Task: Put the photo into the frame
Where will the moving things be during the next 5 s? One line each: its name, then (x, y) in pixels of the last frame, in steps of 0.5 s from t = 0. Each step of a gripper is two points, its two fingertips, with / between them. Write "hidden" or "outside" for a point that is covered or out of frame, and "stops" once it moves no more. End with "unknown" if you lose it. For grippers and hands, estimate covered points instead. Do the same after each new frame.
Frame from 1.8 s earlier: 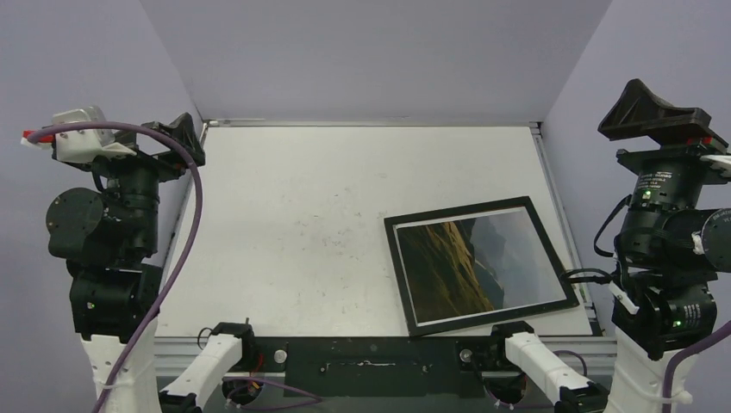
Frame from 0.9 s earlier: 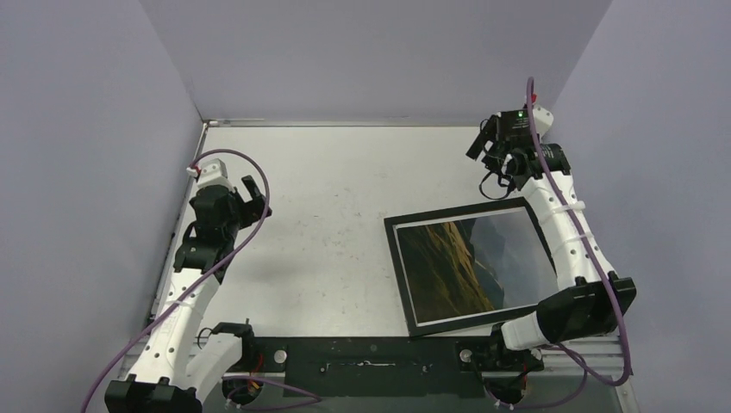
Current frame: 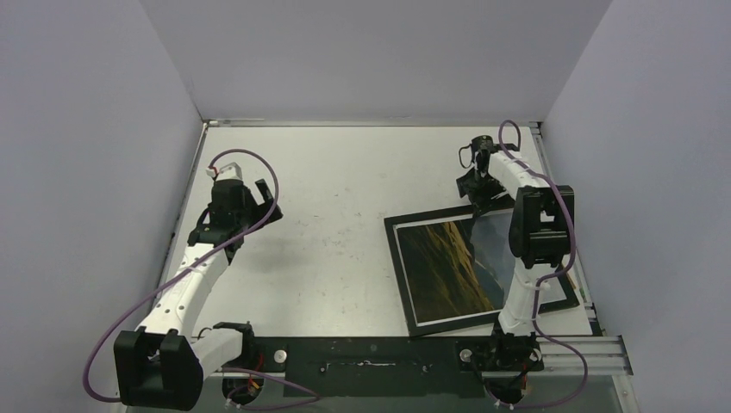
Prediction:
wooden picture frame with black front: (475, 261) (475, 261) (475, 259) (479, 253) (482, 250) (485, 250) (487, 250) (490, 248) (493, 248) (497, 247) (503, 245)
robot's left gripper: (246, 221)/(278, 208) (247, 221)/(279, 207) (248, 221)/(279, 207) (251, 220)/(281, 207) (323, 217)/(349, 212) (375, 212)/(398, 210) (401, 226)/(412, 225) (404, 222)/(408, 222) (408, 220)/(412, 221) stops
robot's right gripper: (464, 198)/(476, 217) (468, 200)/(478, 216) (472, 203)/(476, 211) (474, 197)/(478, 203) (479, 186)/(482, 193) (479, 184)/(482, 192) (478, 184)/(481, 192) (480, 178)/(484, 188) (479, 179)/(487, 199) (481, 172)/(488, 194) (479, 180)/(481, 189)

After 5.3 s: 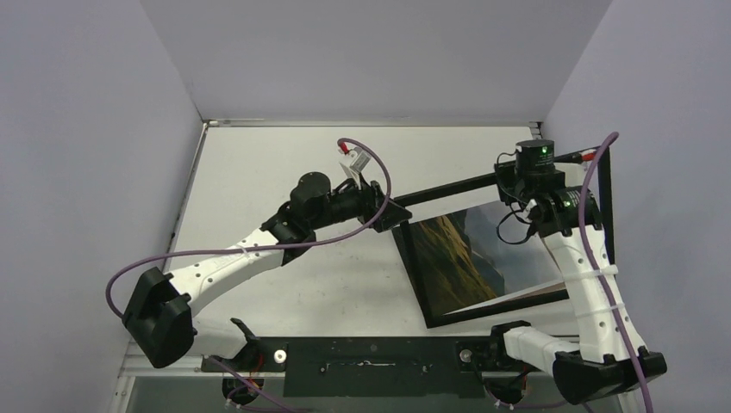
wooden picture frame with black front: (507, 243) (504, 211) (464, 173) (417, 142) (381, 128) (372, 133) (370, 138) (368, 142) (366, 139) (358, 145) (346, 159)
robot's left gripper: (397, 202)/(411, 212) (354, 176)/(378, 190) (291, 132)/(318, 126) (306, 155)/(330, 142) (359, 189)/(380, 176) (358, 187)/(375, 175) (351, 175)/(360, 165) (349, 189)/(362, 179) (360, 186)/(365, 179) (336, 186)/(339, 182) (307, 179)/(311, 176)
robot's right gripper: (498, 168)/(500, 178) (487, 139)/(490, 148) (448, 105)/(451, 114) (405, 78)/(406, 85) (367, 82)/(366, 89) (368, 77)/(365, 84) (366, 82)/(364, 91) (366, 83)/(363, 91) (368, 78)/(364, 87) (381, 97)/(377, 109) (382, 120)/(381, 135)

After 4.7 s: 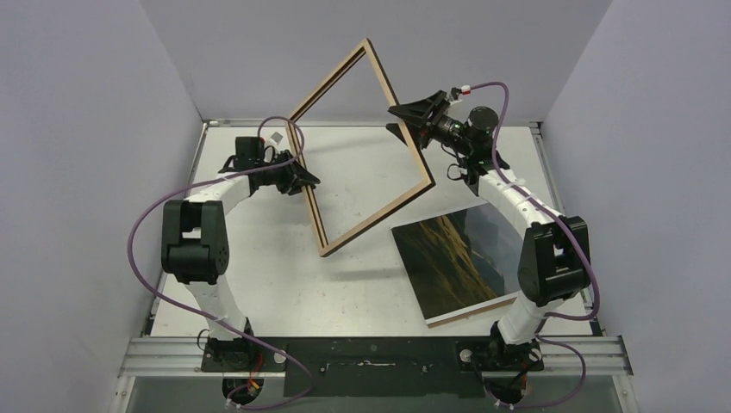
wooden picture frame with black front: (351, 152) (343, 166) (333, 178) (323, 188) (312, 200) (314, 204) stops
robot's left gripper: (316, 185)/(320, 180) (295, 181)/(300, 178) (282, 188)/(287, 185) (272, 196)/(277, 193) (256, 207)/(263, 205) (248, 214)/(261, 210) (237, 210)/(260, 202) (230, 176)/(261, 170) (299, 179)/(329, 175) (377, 230)/(400, 229) (385, 234)/(406, 235)
robot's right gripper: (389, 110)/(387, 125) (377, 140)/(380, 152) (374, 157)/(380, 167) (369, 179)/(375, 184) (361, 207)/(368, 210) (363, 211)/(370, 213) (369, 212)/(384, 214) (396, 173)/(417, 178) (462, 208)/(493, 223) (471, 246)/(503, 263) (469, 264)/(498, 287)

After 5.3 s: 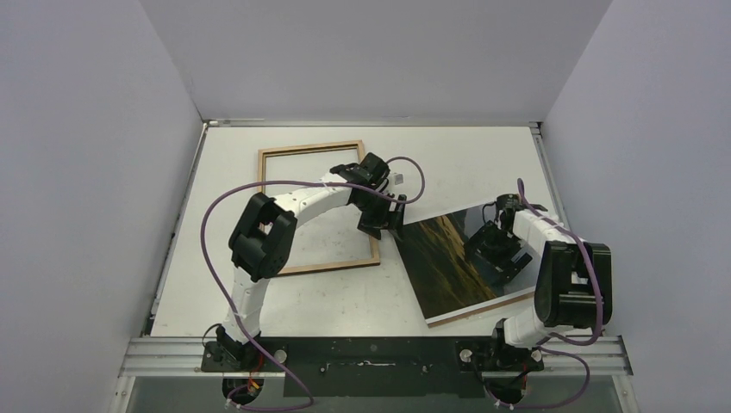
robot's right gripper: (467, 260)/(493, 284) (456, 226)/(477, 251) (457, 219)/(476, 243) stops

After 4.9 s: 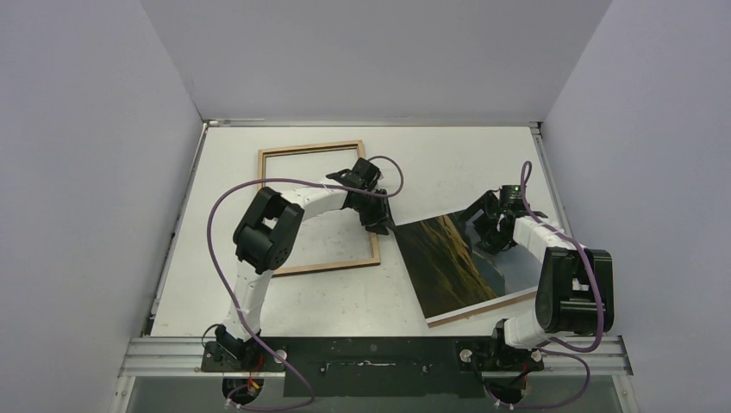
landscape photo: (474, 256) (474, 256) (474, 256) (474, 256) (474, 256) (474, 256) (471, 254) (466, 248) (457, 232) (454, 226) (453, 226)
brown backing board: (477, 258) (477, 258) (477, 258) (477, 258) (477, 258) (477, 258) (475, 256) (471, 250) (462, 234) (458, 229) (458, 228)
robot's left gripper: (388, 233)/(395, 230) (385, 238)/(393, 236) (385, 279)/(403, 278) (400, 288)/(416, 284) (402, 289)/(421, 283) (403, 288)/(423, 281) (401, 284)/(419, 277) (402, 284)/(416, 274) (397, 273)/(412, 265) (392, 262)/(406, 255) (386, 238)/(399, 236)
robot's right gripper: (460, 221)/(479, 245) (460, 221)/(479, 245) (475, 222)/(504, 243) (488, 265)/(518, 290) (513, 285)/(535, 316) (521, 282)/(536, 316) (513, 278)/(526, 309) (502, 273)/(512, 300) (479, 252)/(490, 281) (465, 255)/(475, 281) (466, 261)/(474, 281)

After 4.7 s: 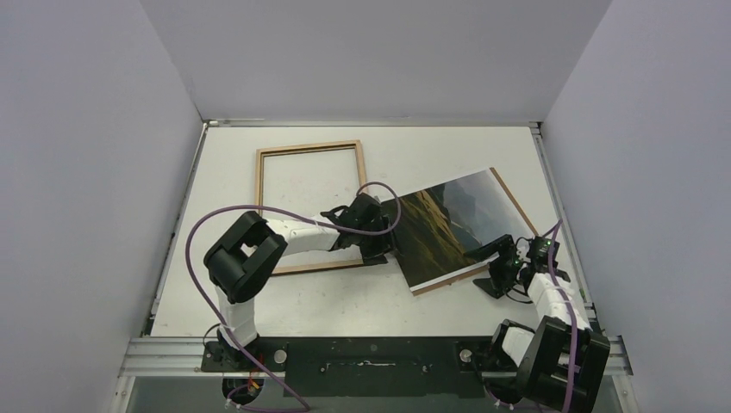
landscape photo: (453, 226) (454, 226) (454, 224) (451, 217) (451, 213) (453, 213) (461, 216) (472, 221) (476, 222) (474, 221) (470, 220)
brown backing board: (458, 228) (458, 228) (458, 226) (455, 220) (455, 219) (456, 220) (463, 223) (471, 226) stops
robot's left gripper: (386, 260)/(401, 254) (406, 223)/(417, 222) (414, 227)/(424, 227) (413, 226)/(422, 226) (412, 225)/(421, 225) (412, 226)/(421, 225) (403, 223)/(417, 221) stops
robot's right gripper: (465, 256)/(475, 282) (467, 262)/(474, 280) (467, 257)/(474, 277) (471, 244)/(474, 262) (473, 245)/(475, 252) (475, 246)/(476, 248) (491, 242)/(493, 244) (506, 239)/(508, 242) (526, 236)/(528, 238) (545, 216)/(547, 219) (558, 191)/(560, 194)

